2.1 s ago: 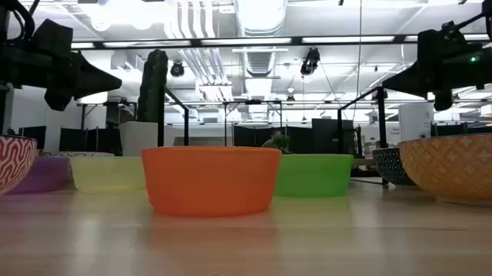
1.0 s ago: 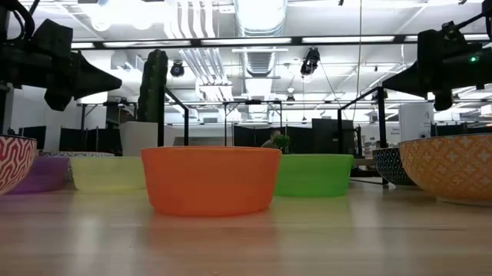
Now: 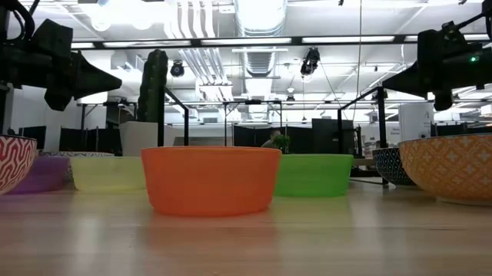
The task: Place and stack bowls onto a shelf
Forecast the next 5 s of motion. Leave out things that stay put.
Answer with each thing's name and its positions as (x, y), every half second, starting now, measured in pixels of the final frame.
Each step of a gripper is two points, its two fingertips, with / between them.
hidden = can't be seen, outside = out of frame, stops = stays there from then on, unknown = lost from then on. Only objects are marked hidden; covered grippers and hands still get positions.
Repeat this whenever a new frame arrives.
yellow plastic bowl: (111, 174) (111, 174) (111, 174) (111, 174) (111, 174) (111, 174) (111, 174) (111, 174) (111, 174) (118, 168) (181, 123)
robot's left gripper: (119, 85)/(120, 83) (119, 85)/(120, 83) (119, 63)/(119, 59) (125, 67)/(125, 63) (140, 7)/(139, 2) (108, 60)/(108, 57) (111, 118)/(107, 121) (118, 145)/(112, 150) (123, 165)/(120, 170) (118, 166)/(118, 166) (198, 88)/(198, 88)
robot's right gripper: (384, 89)/(384, 89) (384, 89)/(384, 89) (382, 87)/(382, 87) (381, 81)/(381, 81) (384, 41)/(384, 41) (391, 51)/(391, 51) (391, 58)/(391, 58) stops

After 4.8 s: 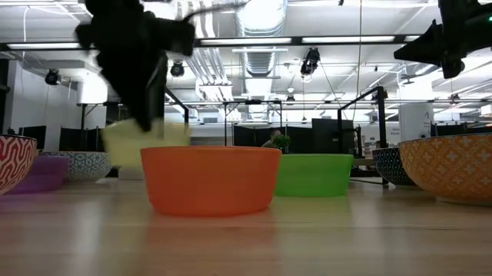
yellow plastic bowl: (146, 143) (220, 99) (218, 127) (214, 142) (215, 146) stops
robot's left gripper: (149, 130)/(149, 130) (229, 86)/(229, 86) (226, 120)/(226, 120) (221, 140)/(221, 140) (221, 127)/(223, 131) (218, 52)/(219, 52) (180, 1)/outside (163, 9)/(163, 5) (163, 28)/(162, 24) stops
robot's right gripper: (391, 60)/(391, 60) (391, 60)/(391, 60) (391, 60)/(391, 60) (391, 60)/(391, 60) (391, 60)/(391, 60) (374, 44)/(374, 44) (335, 7)/(335, 7) (380, 70)/(380, 70) (380, 112)/(388, 113) (386, 133)/(402, 130) (383, 153)/(397, 147)

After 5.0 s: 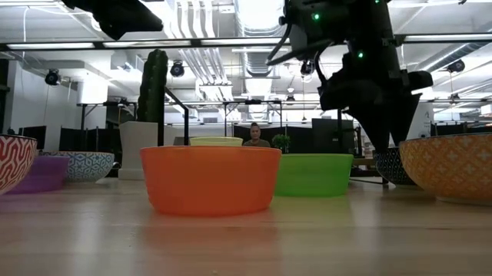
black patterned bowl: (413, 166) (411, 165) (408, 131) (384, 79) (302, 65) (307, 132) (305, 140) stops
robot's left gripper: (162, 28)/(161, 24) (162, 28)/(161, 24) (162, 28)/(161, 24) (162, 28)/(161, 24) (163, 26)/(162, 22) (163, 26)/(162, 22) (163, 26)/(162, 22) (159, 35)/(158, 32) (103, 104)/(104, 101) (74, 136)/(77, 136) (74, 149)/(78, 151)
robot's right gripper: (382, 154)/(397, 147) (383, 173)/(390, 167) (395, 155)/(395, 154) (369, 71)/(369, 71) (267, 60)/(267, 61) (292, 137)/(292, 137) (292, 145)/(292, 145) (286, 132)/(290, 131) (272, 66)/(276, 67) (302, 14)/(302, 18) (332, 27)/(332, 31)

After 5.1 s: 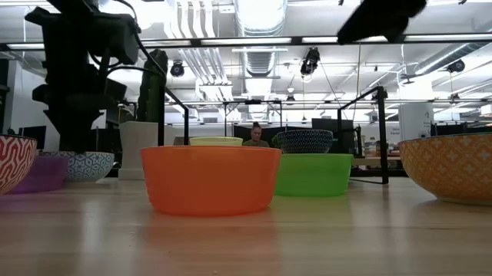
white and blue patterned bowl: (76, 166) (76, 166) (72, 149) (96, 92) (189, 19) (255, 30) (283, 69) (297, 84) (293, 104) (292, 115) (296, 118)
robot's left gripper: (73, 150)/(79, 153) (75, 156)/(81, 161) (75, 160)/(75, 160) (86, 92)/(86, 92) outside (255, 17)/(255, 17) (281, 75)/(281, 75) (295, 82)/(295, 82) (285, 101)/(285, 101) (287, 110)/(287, 110) (290, 112)/(289, 112)
robot's right gripper: (339, 35)/(339, 38) outside outside outside outside outside outside outside outside/(343, 0) stops

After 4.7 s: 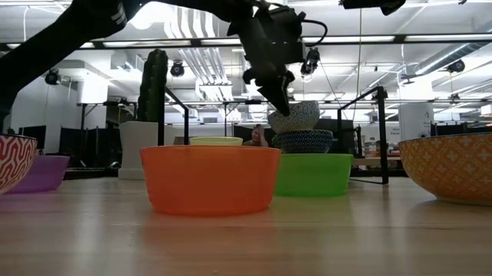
white and blue patterned bowl: (294, 117) (298, 119) (301, 120) (304, 122) stops
robot's left gripper: (286, 113)/(286, 113) (293, 114)/(293, 114) (296, 115)/(296, 115) (297, 115)/(296, 115) (288, 98)/(287, 98) (262, 30)/(260, 24) (227, 0)/outside (186, 2)/outside outside stops
robot's right gripper: outside/(343, 1) outside/(343, 1) outside/(343, 1) outside/(343, 1) outside (311, 39)/(311, 39) (298, 83)/(298, 83) (318, 86)/(318, 86) (311, 102)/(311, 102) (310, 103)/(310, 103) (311, 107)/(311, 107)

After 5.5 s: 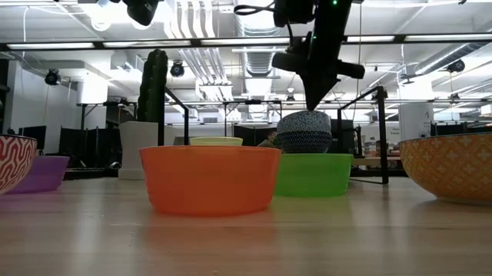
green plastic bowl: (311, 175) (311, 175) (311, 175) (311, 175) (311, 175) (311, 175) (306, 175) (301, 175) (277, 154) (225, 95) (228, 98)
robot's right gripper: (309, 109)/(309, 109) (311, 115)/(311, 115) (310, 115)/(310, 115) (309, 117)/(309, 117) (298, 90)/(298, 90) (305, 105)/(313, 108) (306, 151)/(323, 152) (315, 171)/(319, 170) (291, 137)/(291, 137) (247, 89)/(247, 89) (249, 100)/(249, 100)

